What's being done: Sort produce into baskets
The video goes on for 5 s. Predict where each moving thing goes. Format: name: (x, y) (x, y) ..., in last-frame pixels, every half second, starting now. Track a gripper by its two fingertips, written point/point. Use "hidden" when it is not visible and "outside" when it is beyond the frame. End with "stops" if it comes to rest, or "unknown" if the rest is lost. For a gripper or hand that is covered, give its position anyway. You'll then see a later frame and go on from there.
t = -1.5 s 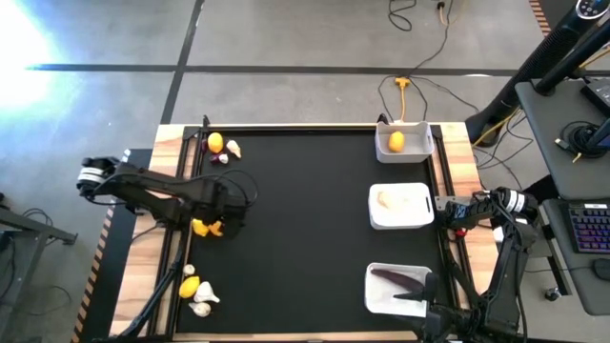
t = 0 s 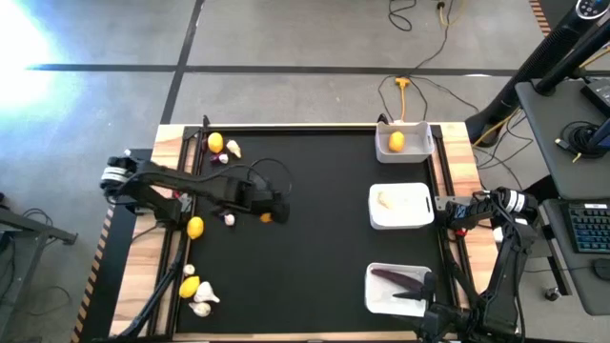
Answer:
yellow lemon: (266, 214) (276, 217) (286, 219) (287, 217) (288, 213) (288, 213) (288, 213) (303, 189) (318, 164) (334, 139) (363, 141)
left gripper: (262, 220)/(272, 210) (273, 222)/(282, 210) (283, 224)/(292, 210) (278, 224)/(289, 205) (264, 228)/(273, 203) (245, 228)/(252, 203) (241, 227)/(248, 201) (240, 229)/(247, 204) (238, 232)/(247, 207) (236, 234)/(246, 210) (232, 237)/(243, 212)
right gripper: (391, 315)/(393, 295) (390, 314)/(392, 294) (390, 313)/(392, 293) (377, 307)/(379, 286) (339, 279)/(340, 254) (303, 240)/(304, 214) (289, 215)/(291, 195) (302, 192)/(307, 175) (315, 168)/(324, 154) (328, 144)/(340, 133) (356, 145)/(368, 135)

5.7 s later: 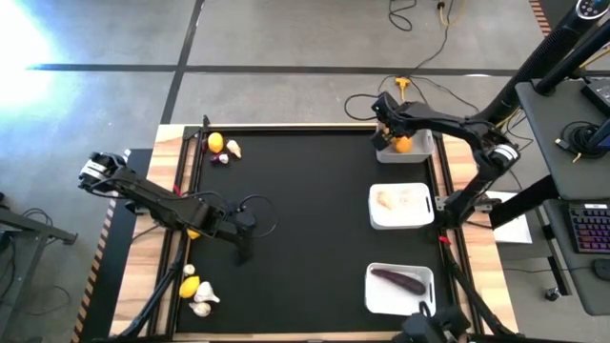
yellow lemon: (195, 228) (195, 228) (195, 228) (195, 226) (201, 223) (206, 220) (243, 220) (288, 222) (298, 222) stops
left gripper: (227, 240)/(238, 215) (212, 238)/(220, 215) (199, 237)/(205, 216) (194, 236)/(200, 216) (199, 232)/(205, 213) (204, 228)/(210, 211) (241, 229)/(246, 212) (286, 230)/(290, 214) (295, 231)/(299, 214) stops
right gripper: (395, 148)/(407, 136) (366, 167)/(377, 149) (341, 183)/(353, 161) (334, 191)/(341, 166) (334, 191)/(341, 166) (334, 191)/(341, 167) (331, 201)/(334, 177) (328, 215)/(325, 190) (309, 227)/(306, 205) (303, 231)/(300, 210) (302, 232)/(298, 211)

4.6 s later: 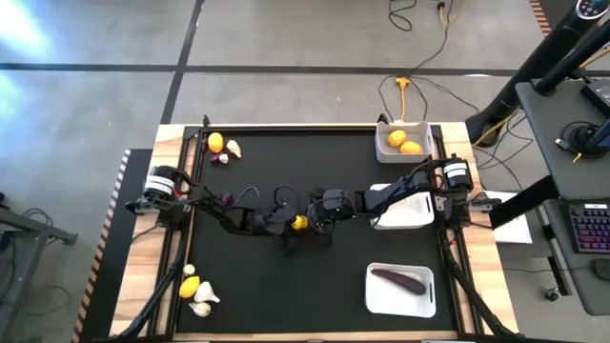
yellow lemon: (298, 222) (298, 223) (297, 224) (297, 224) (295, 224) (296, 222) (297, 222) (298, 222) (352, 172) hidden (386, 135)
left gripper: (295, 231)/(299, 214) (295, 232)/(299, 215) (295, 232)/(298, 215) (294, 234)/(298, 215) (291, 237)/(296, 214) (294, 237)/(298, 213) (294, 237)/(298, 213) (294, 237)/(298, 212) (278, 230)/(279, 210) (272, 220)/(268, 208) (272, 211)/(268, 203)
right gripper: (303, 232)/(299, 211) (301, 232)/(297, 212) (300, 232)/(296, 212) (299, 232)/(296, 213) (299, 232)/(296, 214) (299, 232)/(295, 213) (299, 231)/(295, 213) (299, 231)/(296, 213) (349, 175)/(355, 166) (395, 130)/(411, 123) (381, 140)/(393, 130)

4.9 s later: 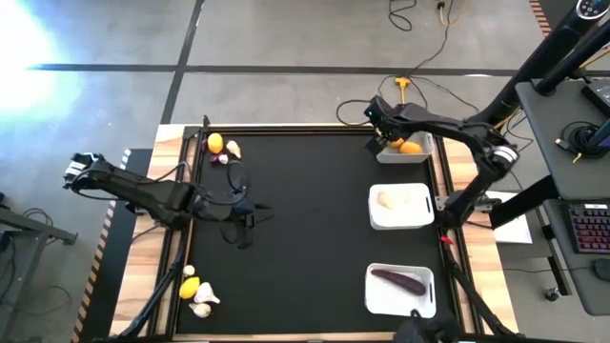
yellow lemon: (215, 143) (215, 143) hidden (215, 143) (215, 144) (214, 144) (237, 140) (267, 149) (285, 183) (299, 211) (297, 211)
left gripper: (274, 215)/(272, 208) (262, 195)/(252, 182) (242, 165)/(224, 155) (230, 150)/(209, 143) (225, 149)/(205, 145) (223, 149)/(206, 145) (244, 145)/(229, 138) (272, 155)/(261, 144) (288, 190)/(284, 176) (300, 219)/(301, 202) (296, 221)/(298, 200)
right gripper: (381, 140)/(393, 131) (379, 141)/(393, 129) (349, 175)/(355, 153) (326, 187)/(333, 164) (324, 189)/(331, 166) (324, 190)/(331, 167) (325, 190)/(332, 168) (321, 195)/(327, 174) (312, 209)/(314, 187) (303, 220)/(303, 198) (297, 218)/(295, 202)

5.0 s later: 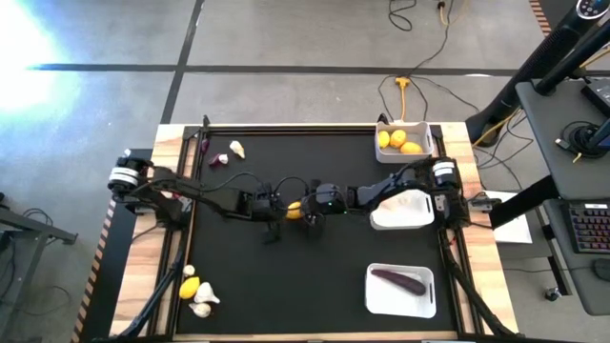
yellow lemon: (297, 211) (314, 187) (361, 153) (401, 134) (405, 134) hidden hidden hidden hidden hidden (403, 140)
yellow lemon: (190, 287) (190, 287) (190, 287) (190, 287) (190, 287) (190, 287) (190, 287) hidden hidden hidden (287, 229)
yellow lemon: (397, 138) (397, 138) (397, 138) hidden hidden hidden hidden hidden hidden hidden (393, 152)
left gripper: (296, 221)/(298, 200) (279, 228)/(282, 207) (267, 231)/(271, 210) (262, 231)/(267, 209) (243, 241)/(253, 220) (208, 267)/(225, 252) (187, 284)/(207, 272) (187, 287)/(205, 276) (187, 291)/(202, 280) (225, 274)/(235, 260) (287, 237)/(290, 221)
right gripper: (297, 218)/(295, 202) (311, 194)/(316, 180) (355, 158)/(367, 148) (394, 137)/(408, 130) (397, 139)/(412, 131) (396, 140)/(413, 133) (395, 141)/(414, 134) (395, 142)/(413, 134) (394, 143)/(413, 135) (372, 162)/(385, 147) (330, 199)/(334, 175)

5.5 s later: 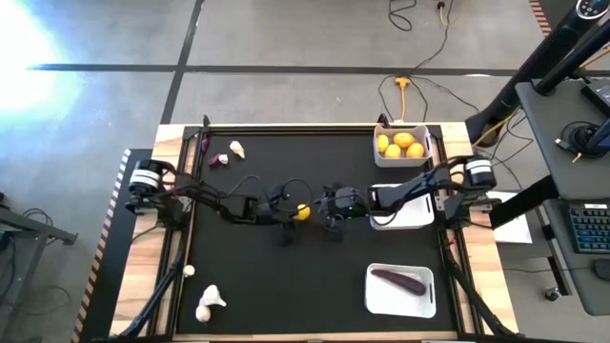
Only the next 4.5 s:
yellow lemon: (301, 212) (302, 212) (304, 212) (309, 207) (372, 151) hidden hidden (406, 146) stops
left gripper: (302, 219)/(302, 204) (286, 220)/(285, 204) (270, 222)/(267, 205) (248, 216)/(247, 198) stops
right gripper: (311, 221)/(310, 199) (308, 221)/(306, 202) (305, 220)/(303, 204) (309, 215)/(306, 200) (367, 155)/(377, 146) (392, 143)/(405, 133) (399, 149)/(411, 137) (398, 152)/(414, 137) (361, 171)/(371, 150) (323, 191)/(329, 167)

